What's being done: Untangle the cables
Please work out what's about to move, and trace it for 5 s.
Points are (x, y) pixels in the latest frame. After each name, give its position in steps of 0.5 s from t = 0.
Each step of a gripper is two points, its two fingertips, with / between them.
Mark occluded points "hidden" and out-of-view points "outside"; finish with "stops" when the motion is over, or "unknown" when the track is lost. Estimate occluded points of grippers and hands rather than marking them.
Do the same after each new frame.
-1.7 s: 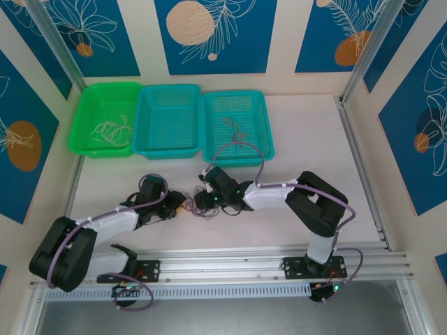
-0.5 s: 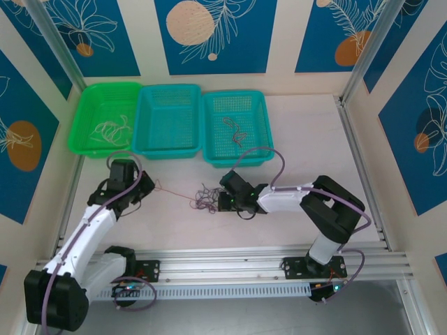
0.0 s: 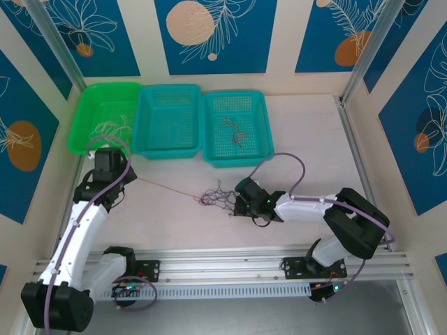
thin red cable: (170, 189) (177, 181) (184, 173) (195, 141) (221, 103) (239, 124) (242, 134) (242, 138) stops
thin black cable: (216, 199) (233, 204) (250, 210) (256, 212) (257, 210) (258, 209) (258, 209) (258, 209) (256, 210) (249, 208) (246, 206)
thin black cable: (219, 198) (236, 204) (253, 210) (260, 212) (261, 209) (261, 209) (261, 209) (261, 209) (260, 209) stops
thin black cable: (224, 201) (240, 206) (256, 210) (263, 211) (264, 208) (265, 207) (265, 207) (265, 207) (263, 208) (263, 210) (260, 211)
robot's left gripper: (122, 170)/(122, 170) (118, 172)/(118, 172) (159, 161)/(159, 161) (185, 103)/(185, 103) (207, 60)/(207, 60) (239, 87)/(240, 87) (228, 96)/(244, 97) (228, 132)/(242, 139) (221, 195)/(235, 199) (215, 214)/(229, 212) (218, 211)/(229, 206)
robot's right gripper: (240, 206)/(240, 206) (271, 214)/(272, 214) (254, 191)/(271, 193) (252, 187)/(273, 190) (254, 172)/(272, 174) (261, 161)/(279, 160) (267, 162)/(287, 163) (265, 177)/(286, 187) (256, 205)/(268, 210) (252, 211)/(252, 211) (244, 205)/(245, 205)

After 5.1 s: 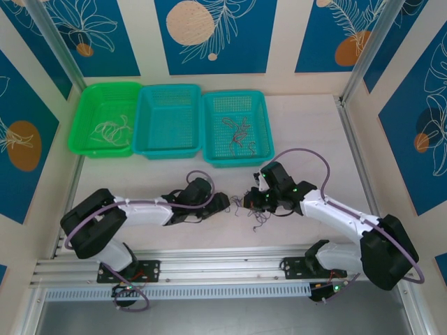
thin black cable: (245, 205) (244, 205) (246, 204) (246, 202) (242, 194) (221, 188) (213, 186) (206, 185) (195, 184) (184, 181) (179, 187)
thin black cable: (257, 207) (256, 206) (257, 206) (259, 205) (265, 201) (256, 207) (247, 208) (240, 207) (244, 203) (262, 201) (268, 203)
thin black cable: (260, 211) (258, 210) (258, 209) (260, 207) (267, 202) (260, 205) (251, 206) (243, 205) (246, 203) (264, 202) (272, 203)
robot's left gripper: (217, 208)/(228, 203) (226, 204)/(226, 204) (225, 206)/(234, 203) (230, 208)/(230, 208) (206, 187)/(206, 187) (169, 168)/(169, 168) (169, 157)/(169, 157) (168, 161)/(168, 161) (138, 163)/(138, 163) (118, 168)/(118, 168) (97, 161)/(97, 161)
robot's right gripper: (244, 204)/(244, 205) (244, 203)/(244, 203) (245, 202)/(246, 203) (246, 201)/(247, 201) (265, 202)/(265, 202) (279, 202)/(279, 202) (256, 195)/(266, 198) (227, 198)/(238, 196) (236, 198)/(237, 198) (258, 195)/(259, 195) (267, 195)/(268, 195)

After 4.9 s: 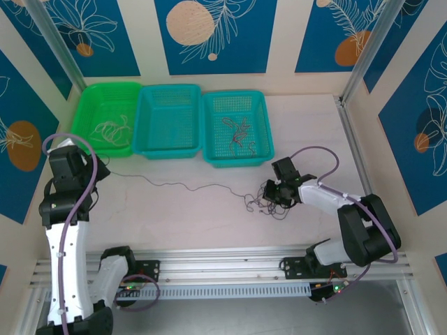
thin black cable: (176, 184) (193, 196) (198, 203) (196, 205) (193, 204) (189, 190) (192, 140) (181, 84) (172, 94) (171, 113) (176, 123)
thin black cable: (269, 202) (266, 203) (264, 204) (264, 205) (263, 205) (263, 205) (258, 203) stops
thin black cable: (272, 202) (269, 203) (268, 203) (267, 204) (267, 204) (266, 204) (263, 201) stops
robot's left gripper: (93, 162)/(93, 162) (136, 157)/(141, 155) (171, 177)/(184, 181) (224, 198)/(237, 205) (235, 206)/(235, 206) (219, 154)/(219, 154) (192, 77)/(192, 77) outside (152, 14)/(152, 14) (167, 75)/(175, 73) (165, 77)/(184, 72)
robot's right gripper: (267, 196)/(268, 196) (259, 195)/(263, 196) (258, 194)/(261, 195) (258, 196)/(260, 197) (258, 196)/(261, 197) (257, 193)/(260, 193) (246, 173)/(261, 175) stops

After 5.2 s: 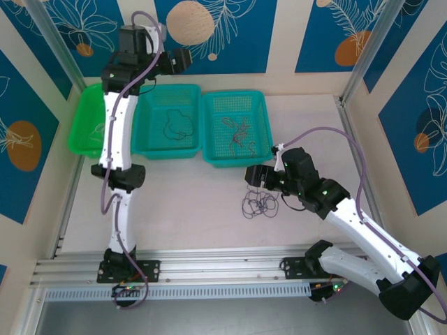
thin black cable: (258, 203) (258, 203) (258, 203) (258, 203) (258, 203) (254, 203) (249, 203) (233, 197) (221, 192) (215, 188) (213, 181)
thin black cable: (263, 201) (263, 201) (263, 201) (263, 201) (263, 201) (262, 201) (263, 201) (268, 197) (277, 193) (290, 194) (305, 193)
robot's left gripper: (168, 60)/(188, 57) (191, 83)/(215, 92) (211, 151)/(229, 160) (236, 192)/(248, 198) (237, 202)/(244, 205) (242, 202)/(242, 202) (241, 201)/(241, 201) (204, 185)/(204, 185) (166, 179)/(166, 179) (150, 169)/(150, 169) (133, 165)/(133, 165)
robot's right gripper: (247, 172)/(263, 174) (251, 176)/(268, 178) (259, 178)/(276, 182) (266, 188)/(282, 194) (264, 190)/(279, 197) (261, 190)/(276, 197) (255, 202)/(257, 202) (266, 197)/(266, 197) (280, 194)/(280, 194) (300, 196)/(301, 197) (320, 196)/(320, 197)

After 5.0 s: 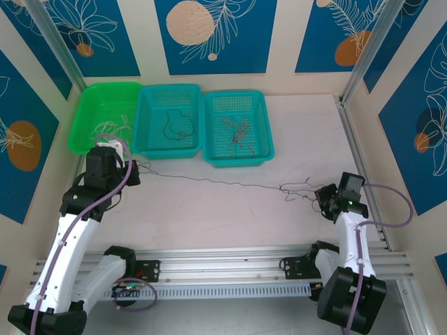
thin black cable: (213, 181) (219, 189) (214, 188) (209, 186) (204, 181) (202, 181) (219, 187) (242, 188) (243, 187) stops
thin black cable: (305, 193) (288, 191) (272, 200) (263, 206) (281, 204) (295, 201) (291, 200) (288, 200) stops
robot's left gripper: (132, 165)/(132, 165) (146, 166)/(146, 166) (163, 150)/(163, 150) (158, 135)/(158, 135) (122, 141)/(122, 141) (89, 151)/(89, 151) (124, 159)/(127, 158) (152, 163)/(163, 166) (235, 185)/(243, 195) (250, 182)/(261, 187) (260, 181)/(264, 183)
robot's right gripper: (320, 196)/(321, 197) (300, 191)/(301, 192) (270, 184)/(282, 190) (239, 197)/(250, 196) (276, 195)/(276, 195) (317, 193)/(317, 193) (301, 191)/(301, 191) (292, 183)/(292, 183) (287, 182)/(287, 182) (289, 183)/(289, 183) (290, 185)/(290, 185)

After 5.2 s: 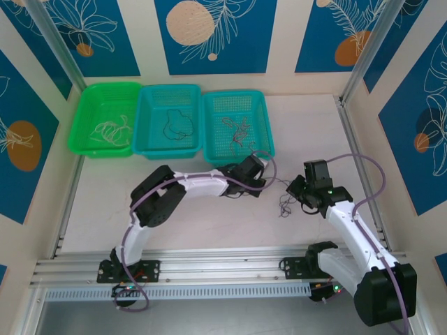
thin black cable: (248, 187) (234, 174) (194, 167) (137, 171) (152, 139) (159, 104) (158, 102) (166, 125) (170, 131) stops
thin black cable: (287, 201) (288, 196) (287, 188) (303, 210) (297, 212) (293, 210) (294, 211) (293, 211) (285, 211) (271, 212) (252, 202)
robot's left gripper: (260, 185)/(260, 185) (222, 157)/(222, 157) (156, 141)/(156, 141) (127, 143)/(127, 143) (138, 118)/(138, 118) (123, 35)/(123, 35) (147, 56)/(147, 56) (144, 86)/(159, 84) (191, 119)/(203, 124) (232, 186)/(242, 193) (241, 185)/(250, 198)
robot's right gripper: (294, 188)/(295, 189) (306, 195)/(306, 196) (314, 190)/(314, 191) (324, 192)/(324, 192) (294, 180)/(294, 181) (292, 185)/(292, 185) (294, 186)/(294, 186) (295, 186)/(295, 186) (275, 185)/(275, 185) (253, 178)/(253, 178) (246, 168)/(246, 168)

